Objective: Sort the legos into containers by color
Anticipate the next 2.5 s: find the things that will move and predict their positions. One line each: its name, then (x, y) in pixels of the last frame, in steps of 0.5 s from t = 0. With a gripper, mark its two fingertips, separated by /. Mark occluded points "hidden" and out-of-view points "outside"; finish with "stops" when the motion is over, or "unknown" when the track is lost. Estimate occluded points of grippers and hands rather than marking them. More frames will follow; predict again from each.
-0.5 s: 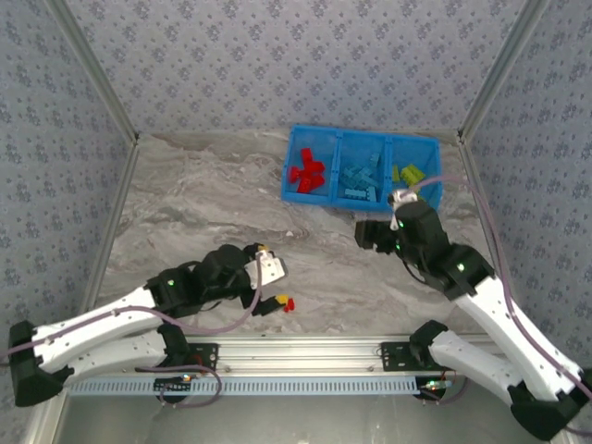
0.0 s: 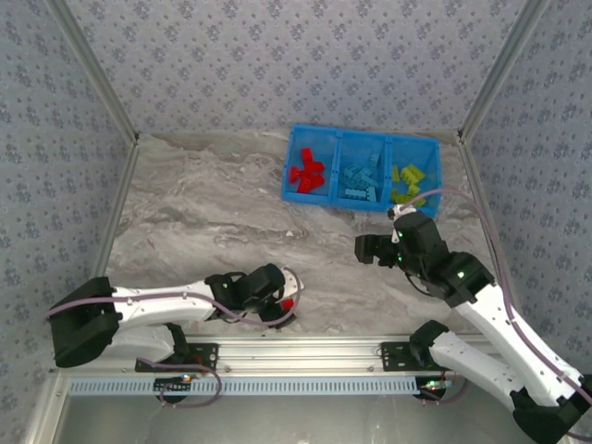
small red lego brick: (289, 304) (292, 301) (303, 230) (309, 206) (314, 181) (320, 156)
robot's left gripper: (278, 289)/(292, 312) (288, 299)/(292, 305) (300, 233)/(306, 238) (309, 148)/(319, 152) (296, 152)/(312, 157) (211, 205)/(239, 209)
robot's right gripper: (361, 241)/(395, 241) (357, 243)/(391, 243) (340, 255)/(369, 250) (357, 238)/(391, 236) (377, 238)/(415, 239) (403, 233)/(439, 240)

